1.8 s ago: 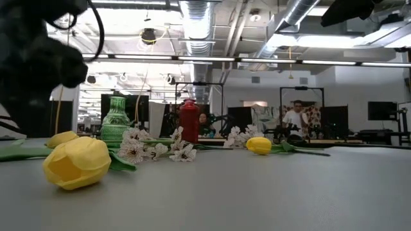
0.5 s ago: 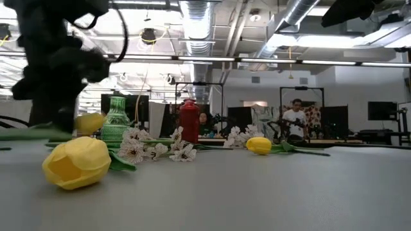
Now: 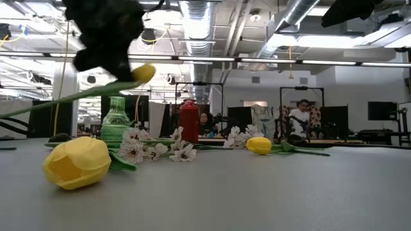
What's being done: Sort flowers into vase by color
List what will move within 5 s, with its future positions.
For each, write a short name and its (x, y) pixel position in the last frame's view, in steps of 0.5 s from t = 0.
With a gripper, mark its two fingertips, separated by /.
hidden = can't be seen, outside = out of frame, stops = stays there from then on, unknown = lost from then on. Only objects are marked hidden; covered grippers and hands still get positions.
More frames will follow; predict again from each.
yellow tulip: (87, 90) (187, 31) (188, 32) (188, 33) (189, 34) (188, 35) (186, 37) (189, 52) (189, 71) (192, 80) (198, 82)
robot's left gripper: (138, 80)/(138, 80) (196, 16)/(196, 16) (191, 7)/(191, 7) (185, 7)/(185, 7) (186, 7)/(186, 7) (186, 8)/(186, 8) (182, 6)/(182, 6) (190, 23)/(191, 22) (190, 46)/(192, 45) (178, 56)/(183, 53) (168, 51)/(170, 48)
robot's right gripper: (323, 21)/(323, 27) (323, 21)/(323, 27) (323, 21)/(323, 27) (323, 21)/(323, 27) (323, 22)/(323, 27) (323, 22)/(323, 27) (323, 22)/(323, 27) (323, 22)/(323, 27) (323, 22)/(323, 27) (320, 17)/(319, 22) (308, 31)/(306, 35)

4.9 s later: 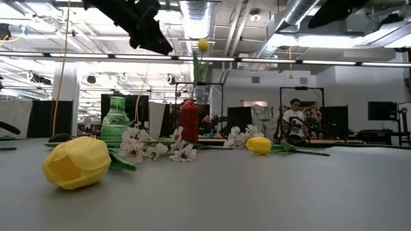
yellow tulip: (282, 148) (282, 148) (282, 148) (282, 148) (282, 148) (281, 130) (279, 100) (272, 69) (259, 37) (247, 18) (236, 19)
robot's left gripper: (167, 53)/(170, 50) (172, 44)/(173, 40) (173, 41)/(174, 36) (173, 41)/(174, 36) (173, 42)/(174, 36) (173, 42)/(174, 36) (173, 42)/(174, 36) (184, 25)/(184, 17) (220, 14)/(223, 5) (231, 9)/outside outside
robot's right gripper: (310, 26)/(308, 30) (299, 57)/(298, 60) (299, 93)/(298, 94) (301, 128)/(298, 127) (307, 152)/(303, 151) (305, 151)/(304, 151) (302, 122)/(301, 122) (276, 71)/(276, 72) (258, 33)/(258, 34) (244, 12)/(244, 13) (231, 18)/(231, 19)

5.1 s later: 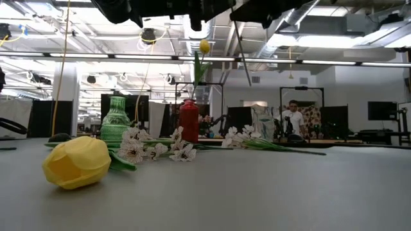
yellow tulip: (198, 82) (198, 82) (198, 82) (198, 82) (198, 82) (197, 83) (198, 82) (198, 82) (198, 82) (193, 81) (190, 81)
yellow tulip: (234, 19) (234, 18) (234, 19) (211, 24) (192, 30) (190, 36) (188, 44) (186, 62) (184, 75) (178, 71) (175, 68)
robot's left gripper: (234, 1)/outside (234, 3)/(235, 2) (231, 7)/(231, 7) (207, 11)/(207, 11) (194, 31)/(194, 31) (192, 36)/(192, 36) (191, 40)/(191, 40) (184, 51)/(186, 50) (183, 53)/(187, 50) (162, 41)/(165, 38) (163, 36)/(166, 33)
robot's right gripper: (231, 18)/(231, 19) (232, 17)/(232, 18) (232, 17)/(232, 20) (237, 36)/(239, 41) (241, 43)/(242, 48) (241, 43)/(243, 48) (241, 43)/(243, 48) (241, 43)/(243, 48) (245, 54)/(250, 59) (259, 77)/(265, 81) (258, 94)/(264, 96)

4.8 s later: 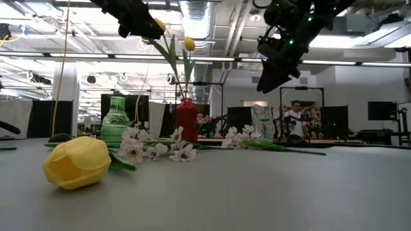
yellow tulip: (188, 81) (192, 81) (196, 82) stops
yellow tulip: (173, 67) (176, 69) (179, 71) stops
bunch of white flowers: (264, 142) (264, 142) (264, 142) (264, 142) (264, 142) (264, 142) (263, 142) (263, 135) (268, 97) (264, 47) (257, 5)
robot's left gripper: (159, 37)/(162, 34) (173, 42)/(176, 39) (168, 50)/(170, 48) (142, 57)/(144, 54) (145, 65)/(146, 62) (148, 66)/(149, 62) (151, 62)/(151, 58) (150, 63)/(151, 58) (159, 49)/(159, 43) (190, 31)/(190, 22) (220, 15)/(223, 5)
robot's right gripper: (258, 91)/(264, 93) (258, 91)/(264, 93) (258, 91)/(264, 94) (264, 96)/(271, 98) (273, 114)/(280, 116) (272, 140)/(280, 140) (272, 154)/(280, 153) (278, 149)/(278, 149) (276, 101)/(277, 101) (275, 47)/(276, 48) (260, 9)/(261, 10)

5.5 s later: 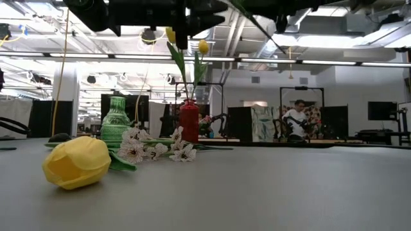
bunch of white flowers: (239, 6) (224, 14) (223, 13) (222, 13) (218, 12) (213, 10) (173, 14) (134, 19) (112, 27) (115, 43) (122, 68)
robot's left gripper: (224, 17)/(226, 8) (224, 16)/(227, 6) (223, 13)/(226, 4) (223, 10)/(225, 3) (224, 7)/(224, 6) (216, 5)/(216, 4) (155, 1)/(155, 1) (113, 16)/(113, 16) (116, 33)/(116, 33) (116, 46)/(117, 46) (117, 57)/(123, 57)
robot's right gripper: (241, 7)/(241, 9) (227, 19)/(227, 21) (225, 21)/(225, 22) (224, 16)/(225, 18) (224, 17)/(225, 19) (222, 4)/(224, 15) (222, 20)/(226, 31) (223, 23)/(227, 34) stops

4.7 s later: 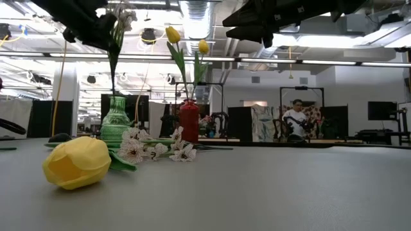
bunch of white flowers: (116, 49) (125, 77) (126, 80) stops
bunch of white flowers: (167, 146) (167, 146) (167, 146) (167, 146) (167, 146) (167, 146) (167, 146) (166, 145) (166, 145) (172, 143) (197, 99)
robot's left gripper: (117, 51)/(119, 51) (115, 52)/(122, 52) (104, 42)/(107, 38) (99, 58)/(99, 49) (108, 65)/(107, 55) (107, 67)/(106, 58) (108, 67)/(107, 58) (108, 67)/(107, 58) (108, 67)/(107, 58) (108, 66)/(107, 57) (111, 64)/(110, 55)
robot's right gripper: (223, 25)/(227, 36) (223, 25)/(227, 36) (224, 28)/(227, 38) (200, 32)/(202, 39) (188, 91)/(189, 91) (193, 130)/(190, 126) (197, 139)/(194, 135) (197, 150)/(192, 145) (206, 157)/(203, 155) (213, 145)/(213, 145) (236, 95)/(235, 95)

